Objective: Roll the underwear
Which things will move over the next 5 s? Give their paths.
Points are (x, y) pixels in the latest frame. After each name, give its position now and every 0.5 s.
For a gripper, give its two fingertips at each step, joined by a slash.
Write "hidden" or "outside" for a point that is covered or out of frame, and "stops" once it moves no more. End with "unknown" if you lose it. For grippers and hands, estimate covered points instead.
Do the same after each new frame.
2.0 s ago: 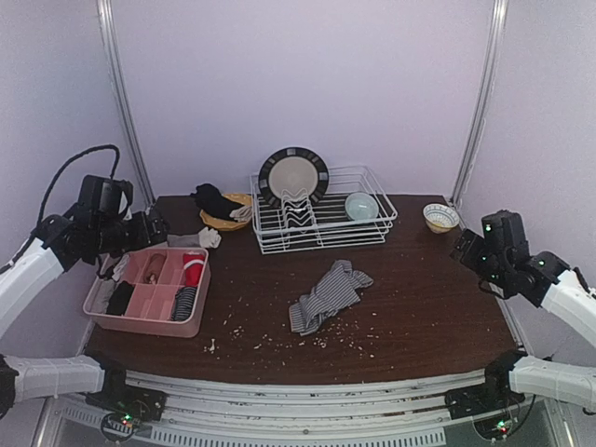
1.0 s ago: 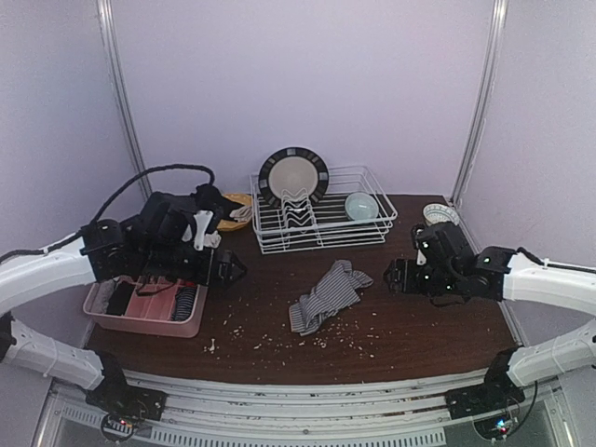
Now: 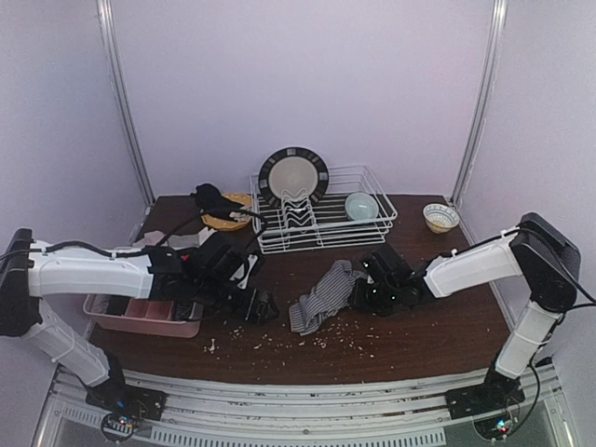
grey striped underwear: (330, 295) (330, 295) (330, 295) (330, 295) (330, 295) (331, 296) (335, 300) (338, 302) (331, 284) (334, 281) (344, 287)
left gripper: (278, 315)/(272, 303) (263, 296)/(256, 287) (274, 321)/(268, 311) (259, 317)/(252, 309) (245, 322)/(239, 313) (240, 324)/(233, 315) (273, 328)/(267, 318) (326, 333)/(320, 322) (300, 320)/(295, 312) (290, 324)/(285, 317) (302, 329)/(296, 321)
right gripper: (350, 303)/(355, 289) (334, 258)/(340, 246) (336, 293)/(342, 281) (278, 328)/(287, 319) (284, 338)/(296, 341) (290, 323)/(298, 329) (317, 286)/(321, 286) (351, 276)/(352, 271) (328, 214)/(329, 209) (354, 220)/(355, 214) (393, 257)/(394, 252)

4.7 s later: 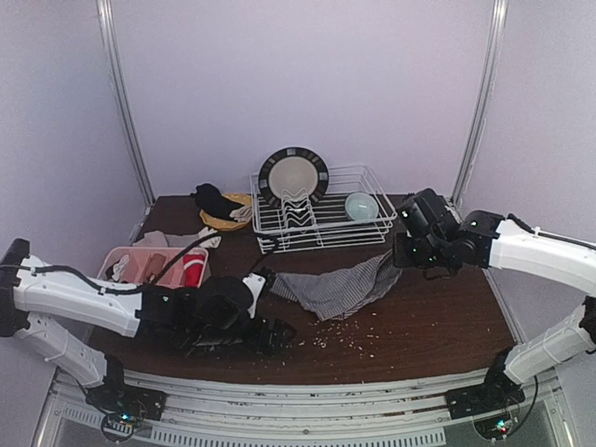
grey striped underwear: (341, 288) (346, 286) (351, 285) (356, 284) (357, 285) (356, 310) (343, 333) (334, 332) (334, 330) (334, 330) (341, 321)
left gripper: (295, 334)/(290, 327) (308, 324)/(302, 315) (320, 314)/(315, 302) (331, 304)/(325, 291) (322, 294)/(318, 285) (300, 307)/(298, 302) (284, 306)/(282, 302) (289, 283)/(285, 276) (301, 288)/(294, 277) (298, 321)/(292, 310) (302, 332)/(298, 324)
right gripper: (392, 255)/(393, 250) (394, 259)/(395, 254) (395, 264)/(396, 258) (397, 267)/(398, 261) (402, 261)/(403, 256) (422, 264)/(423, 260) (422, 280)/(423, 276) (407, 285)/(409, 277) (383, 292)/(388, 281) (378, 314)/(382, 302) (378, 292)/(380, 282)

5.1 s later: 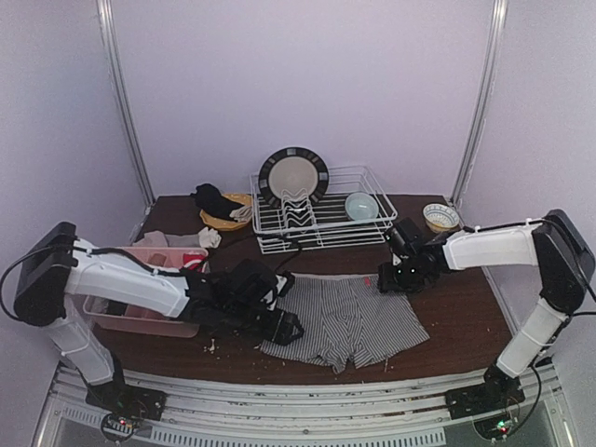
grey striped underwear: (343, 319) (343, 320) (344, 321) (345, 322) (345, 322) (344, 323) (344, 323) (343, 324) (343, 324) (335, 329) (321, 336)
left gripper: (303, 333)/(299, 325) (297, 340)/(293, 332) (291, 347)/(287, 340) (285, 354)/(281, 347) (259, 353)/(254, 345) (254, 356)/(248, 347) (259, 361)/(254, 351) (268, 364)/(262, 353) (289, 358)/(285, 351) (272, 349)/(269, 344) (247, 342)/(245, 338)
right gripper: (377, 287)/(379, 277) (369, 294)/(371, 283) (361, 300)/(363, 289) (353, 307)/(355, 295) (287, 312)/(296, 310) (267, 311)/(277, 313) (269, 307)/(277, 309) (270, 305)/(276, 306) (269, 305)/(275, 306) (265, 304)/(269, 306) (260, 298)/(263, 301)

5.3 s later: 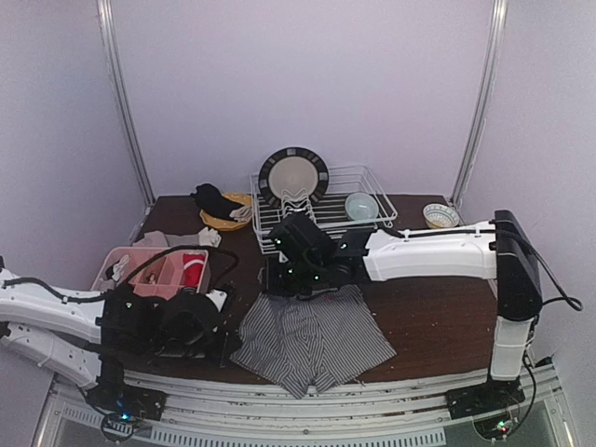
grey striped underwear: (313, 337) (329, 338) (338, 337) (343, 338) (352, 335) (358, 334) (360, 332) stops
left gripper: (241, 346)/(239, 342) (282, 355)/(282, 350) (320, 368)/(323, 363) (347, 372)/(353, 364) (370, 364)/(376, 355) (384, 365)/(391, 356) (386, 358)/(393, 346) (365, 340)/(371, 326) (335, 307)/(342, 294) (334, 300)/(343, 292) (322, 299)/(328, 289)
right gripper: (261, 288)/(263, 291) (311, 290)/(312, 294) (338, 279)/(339, 283) (354, 292)/(357, 297) (364, 280)/(367, 285) (370, 282)/(373, 287) (377, 278)/(382, 278) (382, 291)/(387, 279) (388, 341)/(391, 329) (393, 334)/(399, 324) (381, 321)/(388, 310)

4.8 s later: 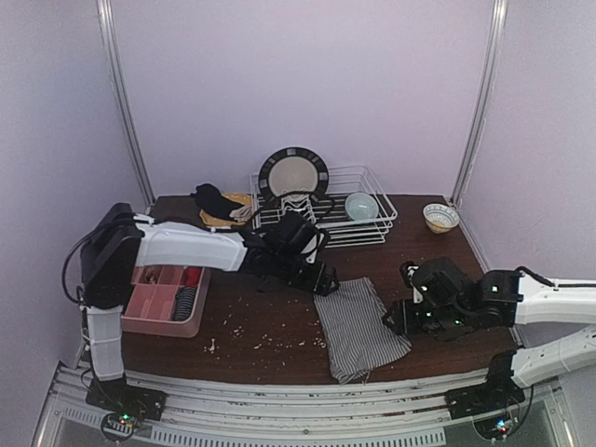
grey striped underwear: (359, 329) (359, 329) (359, 329) (360, 332) (361, 333) (354, 336) (349, 336) (344, 336) (340, 336) stops
left gripper: (330, 293)/(339, 284) (313, 307)/(313, 296) (306, 313)/(302, 301) (309, 316)/(304, 305) (320, 335)/(317, 323) (330, 341)/(326, 332) (323, 345)/(320, 336) (316, 349)/(312, 340) (308, 353)/(305, 344) (290, 336)/(285, 327) (283, 324)/(277, 316)
right gripper: (382, 321)/(389, 310) (380, 321)/(386, 309) (376, 312)/(382, 303) (381, 319)/(384, 314) (376, 314)/(377, 308) (349, 315)/(351, 309) (336, 318)/(338, 313) (323, 322)/(326, 316) (311, 325)/(314, 320) (300, 327)/(304, 316) (316, 311)/(321, 298)

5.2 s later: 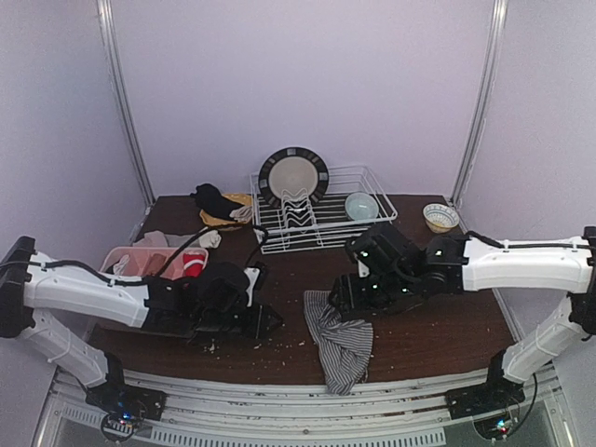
grey striped underwear: (340, 339) (342, 339) (341, 339) (340, 340) (338, 340) (336, 341) (335, 342) (334, 342) (331, 343) (326, 342) (325, 343)
left gripper: (283, 323)/(277, 315) (333, 312)/(333, 302) (351, 319)/(358, 308) (324, 310)/(328, 299) (319, 313)/(322, 303) (315, 314)/(318, 306) (313, 315)/(316, 306) (309, 316)/(312, 307) (310, 313)/(314, 304) (309, 299)/(318, 290) (318, 298)/(327, 290)
right gripper: (328, 302)/(333, 290) (380, 313)/(386, 301) (383, 313)/(389, 301) (369, 322)/(376, 311) (354, 331)/(361, 322) (348, 342)/(352, 336) (337, 348)/(342, 342) (339, 346)/(345, 343) (337, 381)/(348, 387) (331, 372)/(340, 367) (346, 387)/(358, 397)

